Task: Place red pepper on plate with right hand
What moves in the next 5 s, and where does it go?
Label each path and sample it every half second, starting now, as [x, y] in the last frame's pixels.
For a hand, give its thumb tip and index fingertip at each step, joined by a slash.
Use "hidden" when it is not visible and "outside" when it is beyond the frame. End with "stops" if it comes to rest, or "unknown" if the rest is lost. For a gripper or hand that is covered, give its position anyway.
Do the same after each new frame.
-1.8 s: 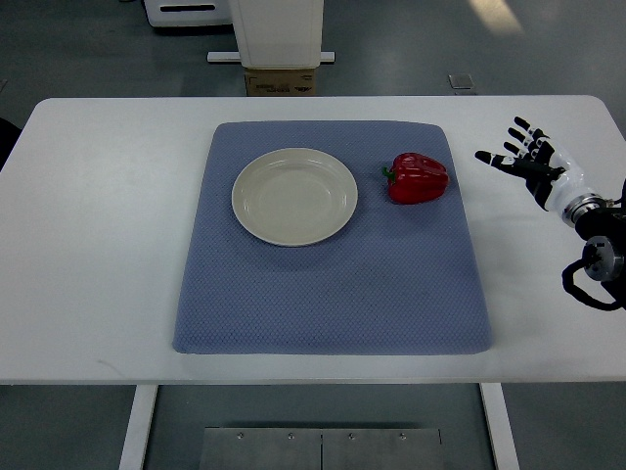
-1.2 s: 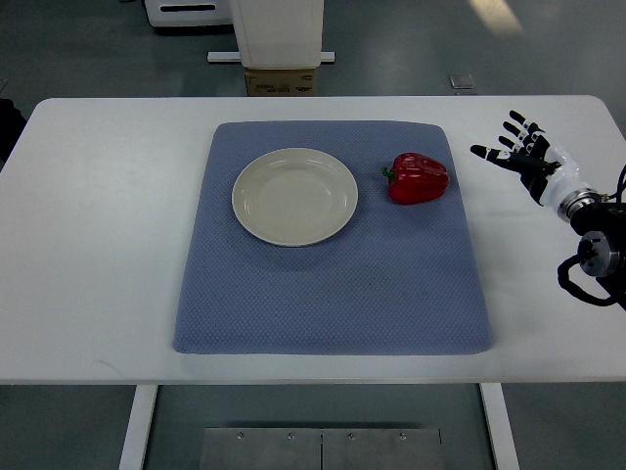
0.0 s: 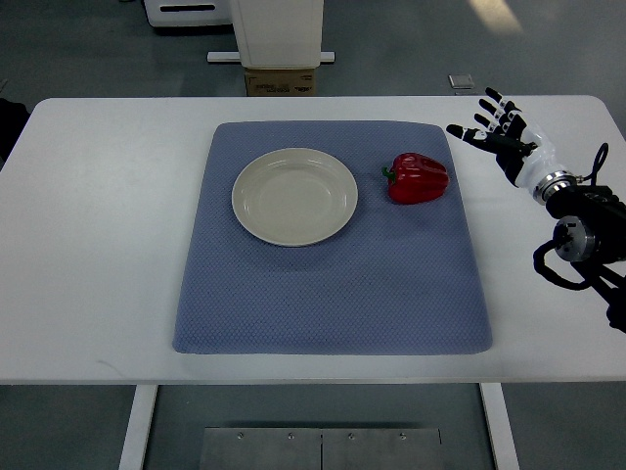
black and white robot hand: [448, 128]/[486, 90] [451, 124]/[492, 84] [454, 126]/[494, 80] [421, 152]/[445, 80] [398, 183]/[401, 101] [393, 200]/[389, 120] [407, 204]/[400, 126] [419, 206]/[410, 129] [417, 203]/[407, 135] [416, 201]/[405, 142] [414, 199]/[403, 148]

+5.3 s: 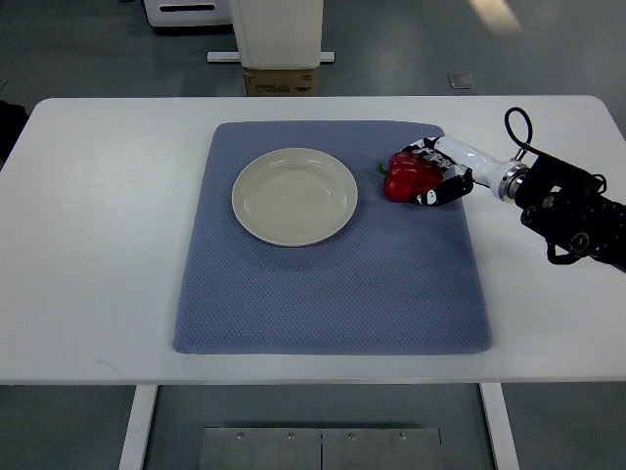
red bell pepper: [412, 177] [406, 129] [363, 112] [332, 137] [300, 163] [292, 177] [299, 183] [300, 185] [302, 196] stops
black and white robot hand: [412, 200]/[403, 150] [404, 154]/[398, 101] [362, 137]/[352, 82] [332, 162]/[318, 108] [302, 188]/[284, 134] [293, 201]/[276, 149] [300, 206]/[285, 155] [301, 203]/[288, 147] [305, 188]/[296, 112] [349, 156]/[359, 80] [406, 132]/[439, 75]

